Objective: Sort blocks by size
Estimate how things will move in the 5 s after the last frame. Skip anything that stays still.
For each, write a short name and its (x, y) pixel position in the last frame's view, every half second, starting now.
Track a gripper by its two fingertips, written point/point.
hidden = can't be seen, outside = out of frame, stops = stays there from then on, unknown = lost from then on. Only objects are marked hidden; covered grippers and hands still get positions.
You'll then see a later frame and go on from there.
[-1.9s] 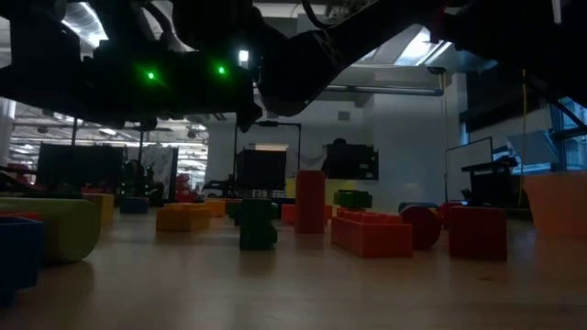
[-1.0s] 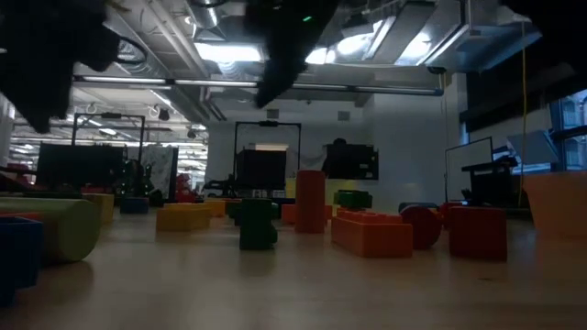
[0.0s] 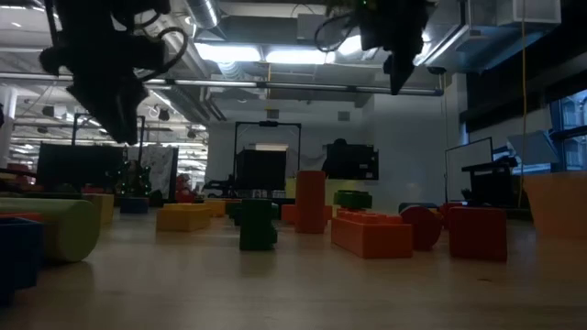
tan wooden block: hidden hidden hidden hidden hidden (293, 104) (312, 98) (335, 84) (339, 72) (338, 77) (349, 101)
robot's left gripper: (134, 145)/(123, 144) (152, 143)/(141, 139) (123, 179)/(119, 178) (106, 205)/(100, 207) (114, 204)/(114, 204) (246, 129)/(247, 127) (332, 88)/(333, 86) (341, 60)/(342, 56) (343, 54)/(343, 50) (342, 58)/(343, 51) (329, 80)/(333, 66)
robot's right gripper: (398, 83)/(395, 95) (425, 106)/(417, 120) (438, 114)/(426, 129) (437, 114)/(425, 129) (425, 77)/(413, 90) (433, 123)/(425, 133) (368, 112)/(370, 118) (350, 83)/(349, 81) (334, 75)/(334, 73) (333, 78)/(333, 78) (347, 111)/(348, 110)

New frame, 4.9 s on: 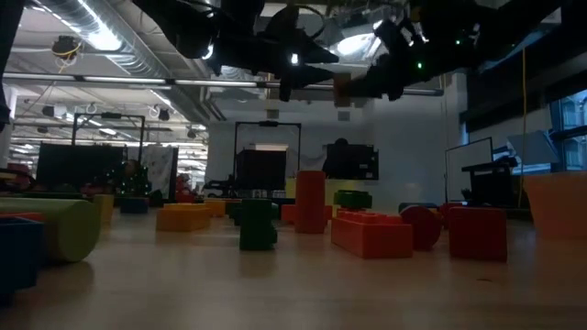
tan wooden block: (342, 90) (374, 147) hidden hidden hidden hidden hidden hidden hidden hidden hidden
red-orange toy brick: (184, 200) (184, 200) (184, 200) (184, 200) (184, 200) (184, 200) (184, 200) (185, 199) (139, 138) (102, 89) hidden
robot's left gripper: (335, 72)/(338, 58) (302, 121)/(308, 111) (246, 159)/(253, 155) (194, 177)/(197, 178) (191, 188)/(193, 191) (184, 198)/(186, 200) (186, 198)/(187, 198) (190, 195)/(190, 195) (157, 144)/(157, 144) (75, 90)/(75, 90) outside
robot's right gripper: (339, 98)/(340, 97) (371, 153)/(372, 151) (372, 185)/(373, 181) stops

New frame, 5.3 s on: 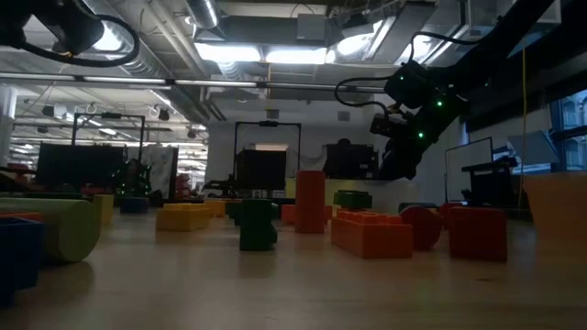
green toy brick: (352, 201) (352, 201) (352, 201) (352, 201) (352, 201) (358, 194) (367, 182) (400, 165) (516, 134) (574, 136) hidden
robot's left gripper: outside outside (124, 105)/(120, 102) (226, 132)/(224, 131) (239, 136)/(241, 137) (238, 138)/(240, 138) (239, 138)/(240, 138) (239, 138)/(240, 138) (239, 138)/(240, 138) (243, 136)/(244, 136) (255, 127)/(253, 124)
robot's right gripper: (373, 186)/(375, 181) (369, 175)/(373, 167) (354, 125)/(358, 135) (366, 125)/(376, 138) (347, 159)/(366, 162) (340, 196)/(360, 195) (346, 206)/(358, 204) (384, 167)/(394, 170) (539, 135)/(541, 133) outside outside

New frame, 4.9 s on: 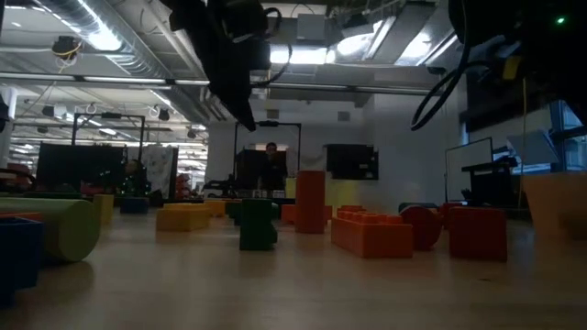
long orange wooden block: (310, 202) (310, 202) (310, 202) (309, 202) (306, 202) (331, 152) (337, 128) (317, 148) hidden hidden hidden
robot's left gripper: (253, 129)/(252, 128) (271, 135)/(262, 128) (287, 181)/(269, 179) (315, 187)/(295, 184) (314, 202)/(303, 200) (339, 149)/(333, 145) (339, 127)/(339, 125) (321, 146)/(322, 146) (317, 159)/(322, 160) (310, 154)/(314, 154) (310, 158)/(313, 157)
robot's right gripper: outside outside outside/(583, 134) (581, 151)/(567, 142) (571, 154)/(555, 147) (568, 155)/(548, 148) (554, 157)/(533, 151) (495, 160)/(472, 152) (468, 163)/(443, 156) (458, 172)/(431, 168) (469, 210)/(438, 204)

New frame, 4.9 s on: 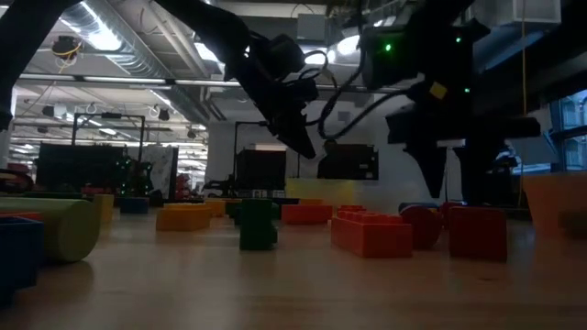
red toy brick: (458, 216) (458, 216) (456, 216) (462, 182) (542, 159) (580, 152) hidden hidden hidden hidden hidden
green toy brick: (239, 210) (239, 210) (239, 210) (239, 210) (239, 210) (239, 210) (239, 210) (239, 210) (260, 188) (293, 151) (317, 122)
robot's left gripper: (310, 157)/(313, 157) (310, 158)/(312, 158) (309, 159)/(312, 158) (311, 157)/(313, 156) (310, 147)/(312, 145) (302, 153)/(301, 151) (256, 180)/(247, 177) (250, 205)/(240, 206) (243, 217)/(235, 219) (267, 188)/(261, 187) (322, 113)/(316, 102)
robot's right gripper: (467, 204)/(436, 198) (465, 214)/(434, 208) (454, 212)/(443, 210) (462, 176)/(449, 175) (539, 138)/(526, 139) outside outside outside outside/(575, 135) (464, 111)/(451, 105) (393, 83)/(380, 74)

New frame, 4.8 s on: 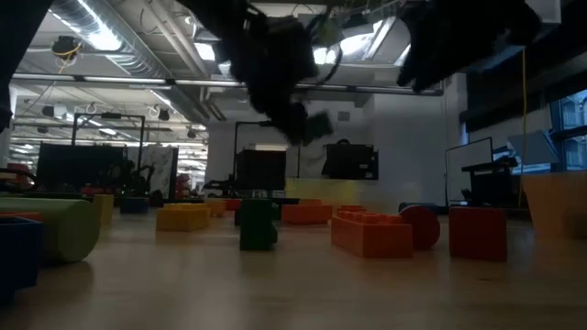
green toy brick: (314, 128) (321, 113) (328, 97) (336, 82) (438, 124) (536, 137) hidden hidden hidden hidden hidden
dark blue block: (283, 205) (283, 205) (283, 205) (283, 205) (283, 205) (283, 205) (283, 205) (283, 205) (283, 205) (287, 203) (313, 168)
robot's left gripper: (306, 140)/(300, 132) (333, 99)/(327, 86) (343, 87)/(335, 73) (345, 96)/(337, 80) (328, 127)/(321, 117) (323, 131)/(318, 122) (299, 160)/(295, 154) (276, 197)/(269, 197) (275, 205)/(269, 206) (273, 208)/(270, 209) (295, 167)/(293, 167)
robot's right gripper: (413, 91)/(398, 85) (370, 72)/(360, 59) (360, 76)/(348, 66) (359, 75)/(351, 69) (463, 128)/(452, 126) (564, 126)/(550, 126) outside/(584, 120) outside/(584, 120) (566, 127)/(549, 128) (452, 127)/(446, 123) (413, 118)/(411, 116)

